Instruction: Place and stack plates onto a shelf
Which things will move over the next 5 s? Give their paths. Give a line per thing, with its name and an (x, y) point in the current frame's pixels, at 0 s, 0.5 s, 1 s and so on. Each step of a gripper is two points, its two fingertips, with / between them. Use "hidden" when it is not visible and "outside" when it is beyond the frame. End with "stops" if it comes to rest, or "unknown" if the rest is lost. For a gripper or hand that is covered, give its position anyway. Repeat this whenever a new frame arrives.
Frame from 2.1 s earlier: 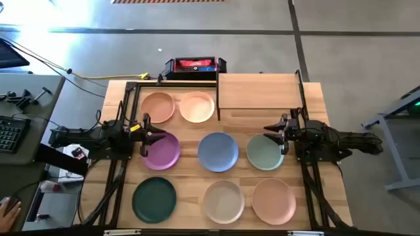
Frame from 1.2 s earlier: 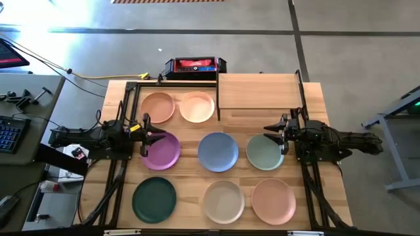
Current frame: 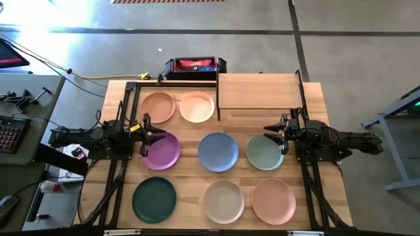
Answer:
robot's left gripper: (166, 133)/(166, 137) (166, 131)/(166, 134) (156, 112)/(156, 114) (148, 101)/(148, 103) (139, 93)/(140, 94) (123, 82)/(123, 84) (148, 79)/(150, 81) (162, 84)/(164, 87) (164, 86)/(166, 88) (176, 106)/(177, 109) (180, 113)/(181, 116)
robot's right gripper: (264, 134)/(264, 129) (264, 134)/(264, 129) (264, 134)/(264, 129) (264, 132)/(264, 128) (281, 113)/(280, 108) (291, 104)/(291, 98) (271, 119)/(272, 114) (260, 138)/(262, 133) (258, 155)/(260, 147) (255, 168)/(256, 160) (255, 171)/(256, 163)

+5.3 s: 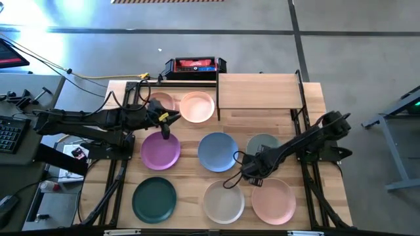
light green plate: (264, 151) (264, 151) (263, 150) (263, 152) (266, 146) (270, 123) (275, 95) (278, 82) (274, 79) (275, 86) (278, 89)
robot's right gripper: (255, 170)/(257, 163) (256, 168)/(257, 165) (258, 167)/(258, 166) (258, 169)/(258, 169) (262, 164)/(262, 164) (259, 142)/(259, 142) (270, 112)/(270, 112) (273, 98)/(273, 98) (271, 96)/(271, 96) (272, 103)/(272, 103) (275, 104)/(275, 104)

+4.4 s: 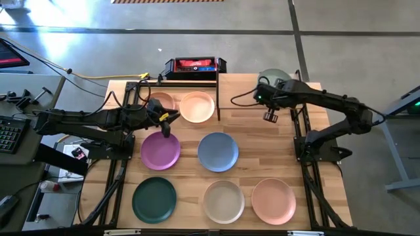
robot's left gripper: (179, 112)/(180, 114) (178, 111)/(180, 113) (178, 111)/(180, 113) (178, 111)/(180, 113) (180, 117)/(182, 120) (177, 139)/(178, 141) (167, 129)/(169, 131) (162, 120)/(165, 122) stops
robot's right gripper: (272, 102)/(272, 102) (275, 105)/(275, 105) (276, 105)/(276, 105) (274, 107)/(276, 103) (268, 106)/(270, 102) (262, 122)/(264, 119) (257, 131)/(260, 127) stops

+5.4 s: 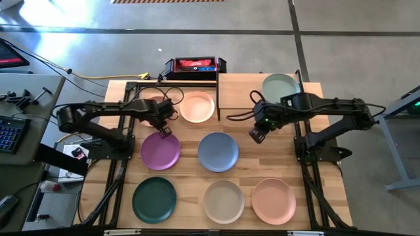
terracotta plate: (155, 111) (172, 109) (190, 114) (199, 126) (202, 133) (205, 132) (205, 132) (205, 131) (207, 130) (211, 127) (232, 113)
robot's left gripper: (163, 124)/(163, 124) (172, 126)/(172, 126) (184, 131)/(184, 131) (188, 145)/(188, 145) (190, 149)/(190, 149) (193, 148)/(193, 148) (195, 147)/(195, 147) (196, 146)/(195, 147) (197, 149)/(196, 152) (198, 142)/(198, 148) (202, 129)/(202, 135)
robot's right gripper: (255, 128)/(257, 125) (254, 126)/(258, 124) (250, 129)/(254, 127) (237, 129)/(241, 127) (230, 125)/(233, 124) (223, 125)/(227, 123) (223, 125)/(226, 124) (225, 124)/(225, 124) (227, 124)/(227, 124) (230, 118)/(230, 118) (241, 111)/(241, 111)

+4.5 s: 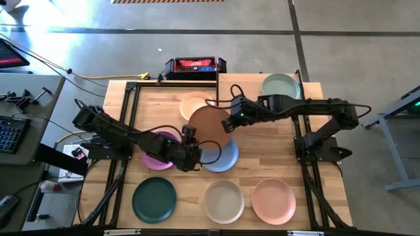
terracotta plate: (211, 127) (232, 113) (254, 100) (275, 86) (281, 84) (285, 82) (284, 84) (283, 85) (281, 87) stops
robot's left gripper: (198, 142)/(198, 148) (202, 129)/(202, 135) (203, 130)/(203, 136) stops
robot's right gripper: (230, 118)/(230, 118) (241, 111)/(241, 111) (268, 94)/(268, 94) (295, 84)/(295, 84) (299, 90)/(299, 90) (304, 88)/(304, 88) (304, 91)/(304, 91) (303, 90)/(303, 90) (301, 90)/(303, 91) (299, 92)/(302, 93) (295, 96)/(298, 97)

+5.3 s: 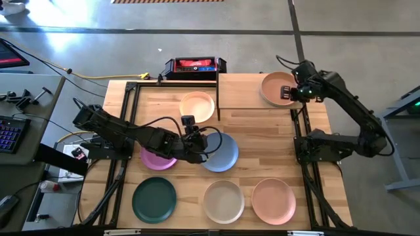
pale peach plate: (197, 107) (197, 107) (197, 107) (197, 107) (197, 107) (197, 107) (197, 107) (197, 107) (195, 107) (191, 107) (188, 111)
robot's left gripper: (206, 130)/(207, 135) (206, 130)/(207, 135) (206, 128)/(207, 134) (189, 134)/(191, 139) (191, 120)/(191, 125) (191, 116)/(190, 121) (191, 120)/(190, 124) (189, 119)/(188, 123) (191, 123)/(191, 124) (189, 125)/(189, 125) (184, 131)/(184, 131)
robot's right gripper: (292, 98)/(295, 99) (292, 101)/(295, 101) (293, 102)/(296, 102) (285, 114)/(288, 114) (282, 120)/(285, 120) stops

